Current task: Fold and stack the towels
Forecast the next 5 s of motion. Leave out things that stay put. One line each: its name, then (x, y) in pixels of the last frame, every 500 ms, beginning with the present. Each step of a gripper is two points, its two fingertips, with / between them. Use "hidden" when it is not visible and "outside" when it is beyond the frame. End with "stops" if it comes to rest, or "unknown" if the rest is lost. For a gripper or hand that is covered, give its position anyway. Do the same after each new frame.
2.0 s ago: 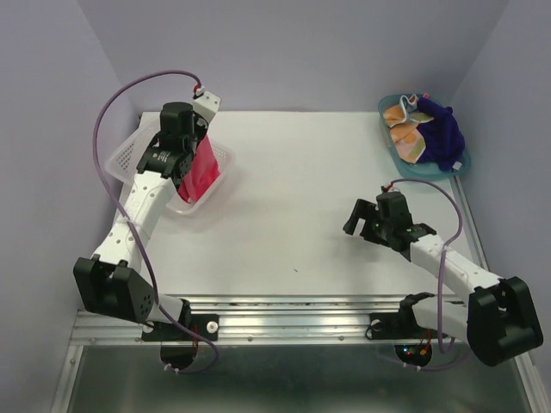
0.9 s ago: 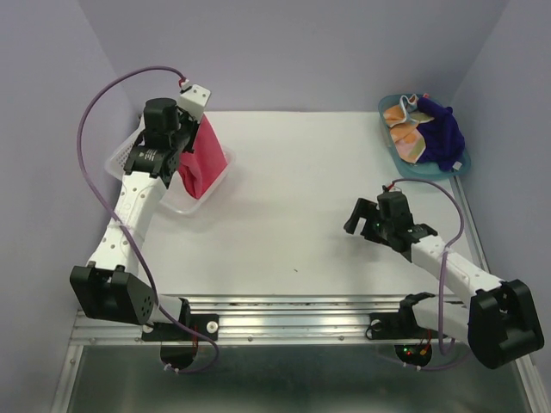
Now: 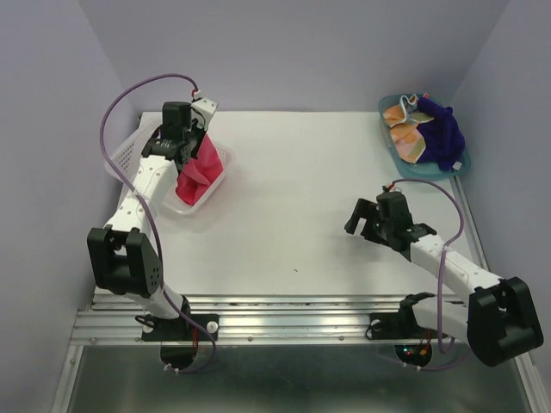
red towel: (199, 171) (190, 174) (187, 173) (186, 172) (183, 155) (186, 125) (221, 157) (212, 171) (201, 168) (197, 176) (187, 180)
robot's left gripper: (189, 144)/(189, 144) (172, 147)/(172, 147) (166, 148)/(166, 148) (159, 144)/(159, 144) (159, 141)/(159, 141) (177, 98)/(177, 98) (197, 124)/(197, 124) (198, 145)/(198, 145) (166, 136)/(166, 136) (171, 157)/(171, 157) (167, 164)/(167, 164)

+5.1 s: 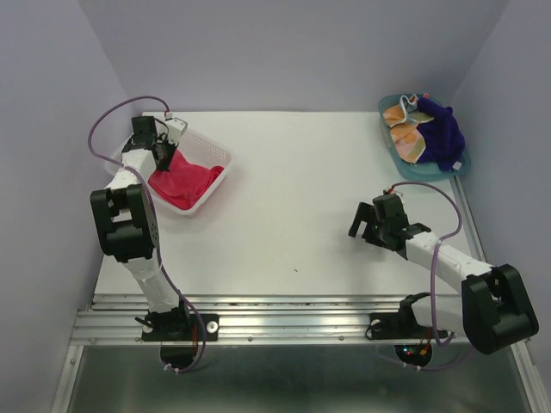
red towel: (183, 181) (181, 179) (179, 179) (173, 177) (167, 175) (170, 176) stops
orange polka-dot towel: (406, 129) (406, 129) (406, 129) (406, 129) (406, 129) (406, 129) (407, 128) (408, 123) (401, 67) (313, 164) (314, 222)
robot's left gripper: (166, 164)/(166, 164) (155, 155)/(155, 155) (137, 144)/(162, 153) (143, 79)/(176, 81) (218, 173)/(245, 168) (227, 186)/(254, 183) (222, 186)/(249, 182) (223, 187)/(250, 183) (226, 184)/(252, 182) (225, 190)/(249, 185) (235, 212)/(259, 206)
robot's right gripper: (351, 230)/(376, 239) (353, 230)/(378, 239) (353, 230)/(378, 239) (356, 187)/(382, 199) (393, 106)/(417, 120) (399, 105)/(421, 117) (401, 116)/(407, 119) (414, 92)/(414, 92) (408, 16)/(408, 16) (346, 108)/(346, 108) (353, 185)/(375, 197)

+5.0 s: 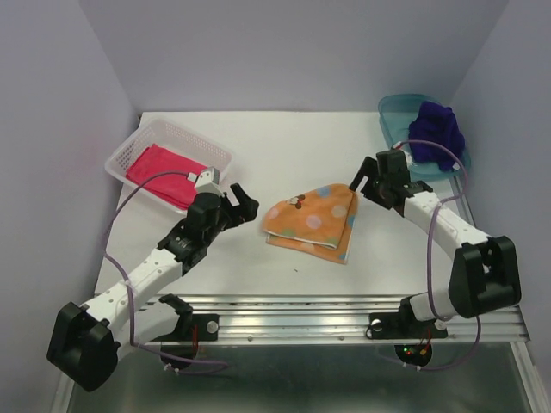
orange polka-dot towel: (314, 222) (314, 222) (314, 222) (314, 221) (314, 220) (314, 220) (314, 220) (314, 221) (316, 222) (314, 228) (302, 238)
robot's left gripper: (233, 209)/(257, 203) (251, 238)/(275, 237) (248, 245)/(273, 242) (253, 245)/(278, 243) (257, 242)/(278, 241) (257, 238)/(275, 237) (254, 235)/(272, 233) (256, 235)/(270, 233) (267, 230)/(267, 230) (271, 244)/(271, 244) (271, 223)/(271, 223)
robot's right gripper: (353, 185)/(374, 197) (340, 234)/(362, 242) (333, 254)/(350, 257) (338, 253)/(340, 253) (333, 252)/(335, 253) (334, 253)/(335, 253) (334, 253)/(335, 253) (335, 254)/(336, 254) (336, 255)/(337, 255) (341, 257)/(341, 257) (346, 229)/(346, 229)

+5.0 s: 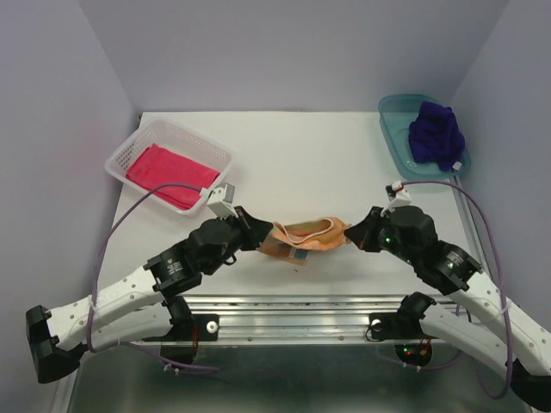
orange polka-dot towel: (303, 238) (294, 225) (285, 186) (283, 172) (296, 207) (311, 202) (321, 196) stops
robot's left gripper: (271, 223)/(271, 223) (257, 196)/(257, 196) (233, 129)/(233, 129) (226, 132)/(226, 132) (232, 151)/(232, 151) (255, 133)/(255, 133) (263, 123)/(263, 123) (279, 155)/(289, 153) (254, 215)/(276, 211) (260, 226)/(280, 224) (268, 227)/(283, 226)
robot's right gripper: (346, 229)/(346, 229) (346, 209)/(346, 209) (331, 126)/(331, 126) (335, 131)/(335, 131) (356, 146)/(356, 146) (345, 132)/(345, 132) (344, 138)/(344, 138) (349, 125)/(352, 127) (346, 177)/(368, 189) (348, 226)/(370, 235) (350, 231)/(371, 240)

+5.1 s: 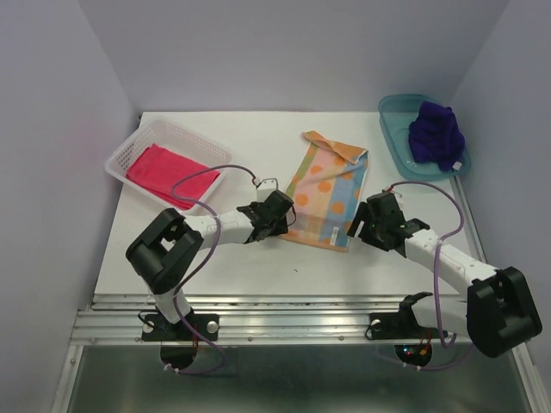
orange polka-dot towel: (322, 194) (323, 195) (322, 197) (317, 203) (316, 201) (318, 202) (322, 221) (322, 223) (322, 223) (321, 222) (313, 203)
robot's left gripper: (268, 228)/(282, 227) (273, 232)/(277, 231) (274, 239)/(274, 239) (272, 243)/(272, 243) (272, 252)/(272, 252) (279, 208)/(283, 207) (269, 257)/(292, 256) (269, 270)/(290, 269) (269, 272)/(283, 272) (278, 272)/(278, 272) (270, 181)/(270, 181)
robot's right gripper: (350, 231)/(371, 240) (350, 233)/(370, 241) (344, 244)/(361, 248) (342, 251)/(356, 254) (347, 257)/(347, 257) (344, 203)/(344, 203) (351, 268)/(351, 268) (346, 270)/(346, 270) (345, 269)/(345, 269) (345, 268)/(345, 268) (347, 188)/(347, 188)

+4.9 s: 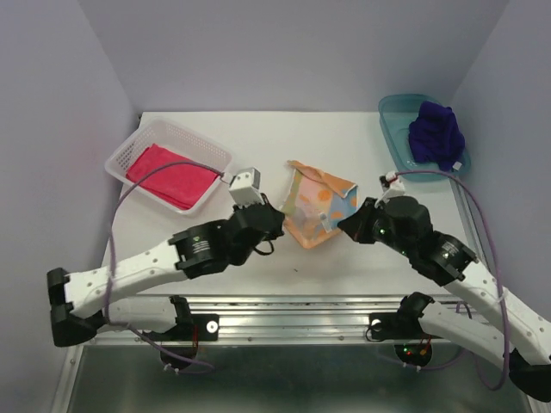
orange polka-dot towel: (318, 203) (300, 201) (317, 217) (307, 197) (301, 191) (301, 203) (301, 213) stops
robot's left gripper: (282, 215)/(282, 215) (253, 143)/(253, 143) (267, 154)/(267, 154) (266, 128)/(266, 128) (267, 133)/(267, 133) (265, 175)/(265, 175) (264, 204)/(264, 204) (262, 218)/(262, 218) (260, 234)/(264, 233) (248, 227)/(270, 221) (256, 184)/(270, 180)
robot's right gripper: (340, 221)/(340, 221) (372, 150)/(372, 150) (369, 147)/(369, 147) (357, 131)/(357, 131) (346, 138)/(346, 138) (342, 182)/(342, 182) (341, 213)/(341, 213) (340, 225)/(340, 225) (336, 243)/(339, 244) (335, 228)/(354, 234) (333, 189)/(341, 191)

